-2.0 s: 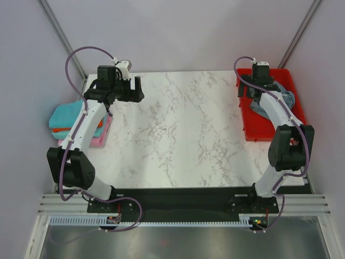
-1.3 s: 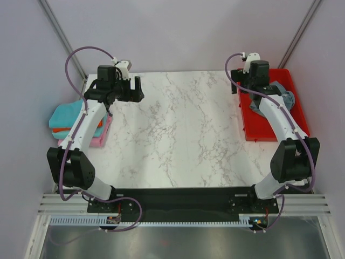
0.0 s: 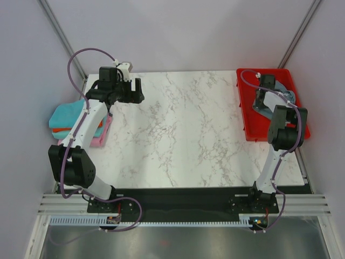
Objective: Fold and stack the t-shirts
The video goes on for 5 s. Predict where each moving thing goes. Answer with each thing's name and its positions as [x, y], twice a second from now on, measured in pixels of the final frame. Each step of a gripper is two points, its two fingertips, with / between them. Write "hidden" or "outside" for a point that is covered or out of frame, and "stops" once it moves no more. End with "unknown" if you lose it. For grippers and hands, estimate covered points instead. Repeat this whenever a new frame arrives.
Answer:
grey-blue t-shirt: [274, 100] [262, 93] [208, 91] [165, 105] [168, 119] [168, 116] [171, 112] [160, 88] [196, 130] stops
robot's left gripper: [128, 96]/[144, 98] [128, 96]/[144, 98] [131, 89]/[147, 91] [132, 106]/[147, 106] [129, 110]/[145, 111] [123, 111]/[138, 111] [123, 112]/[138, 112] [114, 109]/[129, 105] [130, 106]/[143, 103] [158, 103]/[170, 105] [159, 106]/[169, 108]
robot's right gripper: [263, 107]/[263, 107] [273, 70]/[273, 70] [211, 65]/[211, 65] [185, 84]/[189, 81] [175, 105]/[185, 96] [172, 107]/[182, 101] [178, 96]/[178, 96] [170, 70]/[170, 70] [205, 122]/[218, 113] [192, 103]/[205, 96] [190, 117]/[201, 111]

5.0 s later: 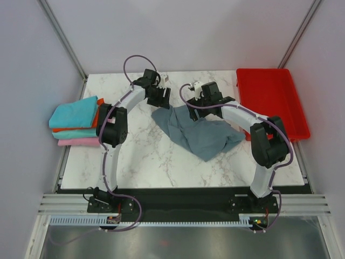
grey-blue t-shirt: [196, 130] [196, 130] [196, 130] [192, 127] [176, 118] [160, 113] [164, 113] [172, 113] [177, 117] stops
robot's left gripper: [159, 106]/[169, 108] [178, 103]/[187, 107] [175, 112]/[182, 116] [177, 114]/[177, 114] [167, 84]/[167, 84] [152, 90]/[152, 90] [150, 96]/[150, 96] [143, 93]/[143, 93] stops
robot's right gripper: [190, 117]/[202, 111] [195, 114]/[207, 107] [198, 113]/[210, 107] [199, 113]/[211, 107] [199, 111]/[212, 105] [189, 111]/[201, 107] [185, 102]/[187, 101] [230, 96]/[235, 96] [184, 98]/[193, 92] [181, 121]/[188, 115] [169, 124]/[175, 116]

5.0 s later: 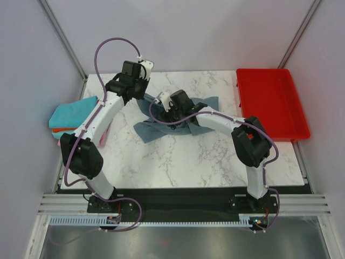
grey-blue t-shirt: [177, 117] [177, 117] [177, 117] [177, 117] [177, 117] [177, 117] [176, 117] [176, 117] [175, 117] [176, 111] [181, 93]
robot's left gripper: [141, 93]/[141, 93] [140, 93]/[140, 93] [141, 93]/[141, 93] [142, 94]/[142, 94] [142, 94]/[142, 94] [142, 94]/[142, 94] [142, 94]/[142, 94] [142, 94]/[142, 94] [142, 94]/[142, 94] [142, 93]/[142, 93] [146, 65]/[146, 65]
robot's right gripper: [168, 125]/[175, 116] [176, 118]/[182, 112] [179, 108]/[179, 108] [176, 107]/[182, 102] [172, 115]/[177, 109] [176, 112]/[176, 112] [173, 115]/[177, 110] [172, 116]/[175, 113] [177, 106]/[178, 105] [181, 109]/[181, 109] [198, 78]/[198, 78]

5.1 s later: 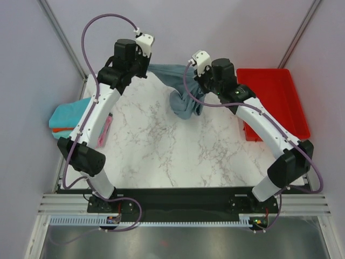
grey-blue t-shirt: [182, 89] [185, 118] [183, 125] [183, 125] [183, 124] [177, 118] [165, 108] [173, 125] [186, 138] stops
robot's left gripper: [146, 67]/[146, 67] [150, 96]/[150, 96] [149, 98]/[149, 98] [149, 98]/[149, 98] [149, 97]/[149, 97] [145, 92]/[145, 92] [131, 61]/[131, 61] [131, 80]/[131, 80] [138, 89]/[138, 89] [139, 93]/[139, 93] [141, 92]/[141, 92]
robot's right gripper: [199, 80]/[199, 80] [194, 107]/[196, 106] [195, 108]/[198, 105] [194, 108]/[197, 104] [192, 108]/[192, 108] [204, 88]/[204, 88] [231, 67]/[231, 67] [226, 121]/[234, 115] [195, 97]/[203, 92] [211, 109]/[219, 107] [214, 133]/[220, 132]

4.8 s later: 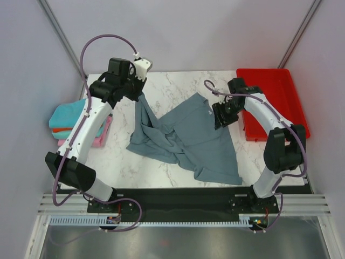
grey-blue t-shirt: [187, 139] [187, 139] [187, 139] [187, 139] [187, 139] [188, 137] [189, 135] [189, 135] [188, 131] [186, 125] [184, 119]
robot's left gripper: [141, 93]/[141, 93] [141, 92]/[141, 92] [141, 92]/[141, 92] [141, 92]/[141, 92] [141, 92]/[141, 92] [141, 91]/[141, 91] [141, 91]/[141, 91] [141, 91]/[141, 91] [141, 91]/[141, 91] [138, 89]/[138, 89] [120, 64]/[120, 64]
robot's right gripper: [215, 129]/[222, 126] [214, 135]/[221, 134] [215, 137]/[220, 136] [216, 136]/[219, 136] [218, 135]/[218, 135] [220, 120]/[220, 120] [219, 127]/[223, 126] [218, 125]/[221, 124] [218, 121]/[218, 121] [223, 87]/[223, 87] [247, 56]/[247, 56]

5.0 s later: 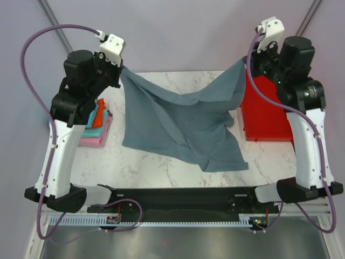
grey-blue t-shirt: [185, 120] [183, 122] [183, 128] [183, 126] [188, 98] [194, 107] [192, 149] [181, 156] [179, 142] [177, 135] [177, 133]
robot's left gripper: [121, 65]/[121, 65] [95, 53]/[95, 53] [70, 55]/[70, 55] [116, 82]/[116, 82] [102, 59]/[102, 59] [76, 75]/[76, 75] [101, 87]/[101, 87] [122, 101]/[122, 101] [125, 84]/[125, 84] [126, 84]/[126, 84] [123, 79]/[123, 79]
robot's right gripper: [244, 57]/[244, 57] [320, 27]/[320, 27] outside [253, 44]/[253, 44] [269, 23]/[269, 23] outside [281, 58]/[281, 58] [228, 68]/[228, 68] [222, 49]/[222, 49] [213, 64]/[213, 64] [215, 51]/[215, 51]

